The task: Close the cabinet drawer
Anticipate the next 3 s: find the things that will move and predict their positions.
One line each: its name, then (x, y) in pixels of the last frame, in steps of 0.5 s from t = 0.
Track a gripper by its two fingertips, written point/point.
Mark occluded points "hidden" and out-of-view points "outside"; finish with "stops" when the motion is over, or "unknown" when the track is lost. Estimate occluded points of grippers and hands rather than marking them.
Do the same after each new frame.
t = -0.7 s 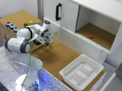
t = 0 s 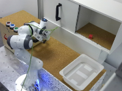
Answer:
wooden drawer with black handle: (36, 37) (33, 35) (32, 34) (31, 33) stops
gripper: (43, 39)/(42, 38) (40, 37)/(39, 36) (38, 36)/(37, 35) (38, 36)/(34, 33) (37, 33)/(32, 30) (35, 30)/(30, 28) (35, 29)/(30, 26)

